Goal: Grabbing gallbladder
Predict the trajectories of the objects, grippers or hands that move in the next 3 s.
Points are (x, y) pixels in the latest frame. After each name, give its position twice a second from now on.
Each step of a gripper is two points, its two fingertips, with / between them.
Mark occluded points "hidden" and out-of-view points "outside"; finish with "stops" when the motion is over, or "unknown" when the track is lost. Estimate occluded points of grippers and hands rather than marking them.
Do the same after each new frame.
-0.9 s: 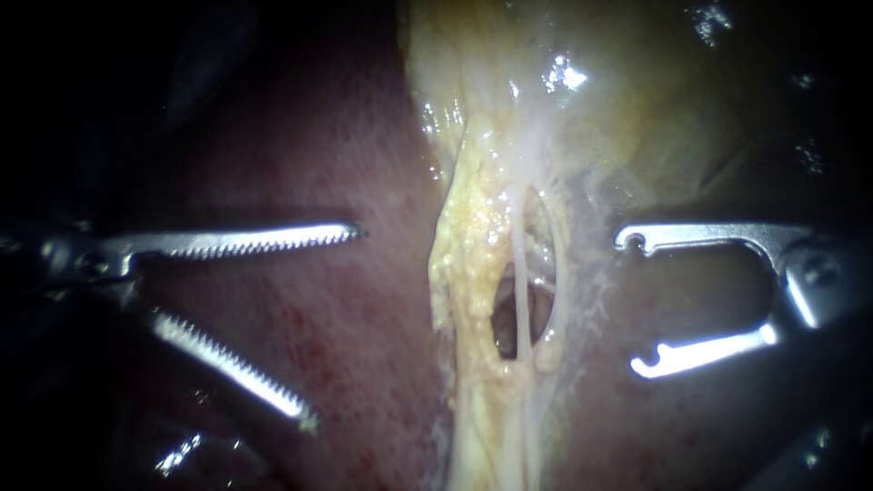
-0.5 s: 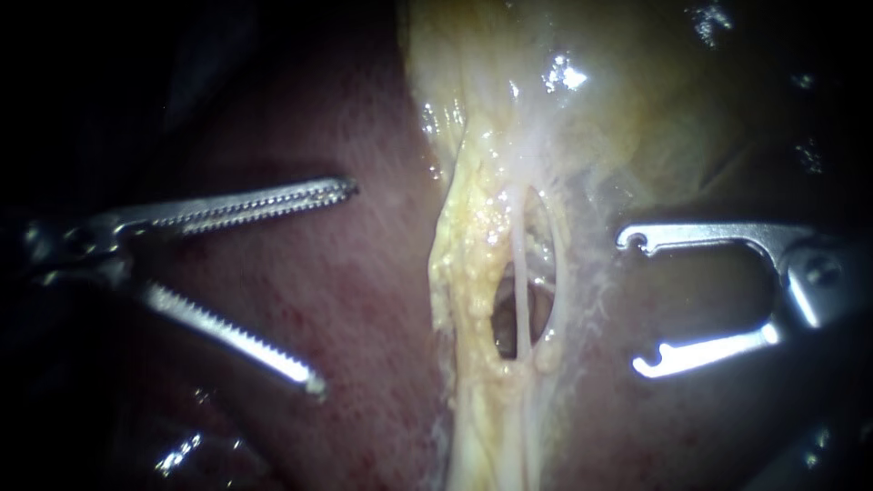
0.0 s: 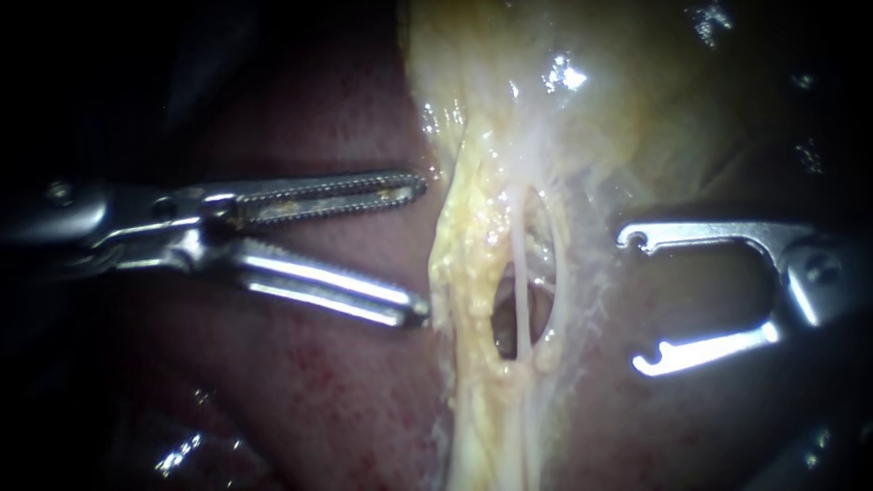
left gripper: (426, 184)/(428, 316) (467, 179)/(477, 251) (452, 180)/(461, 250) (442, 184)/(449, 247) (450, 198)/(456, 231) (453, 205)/(460, 221) (452, 203)/(458, 218)

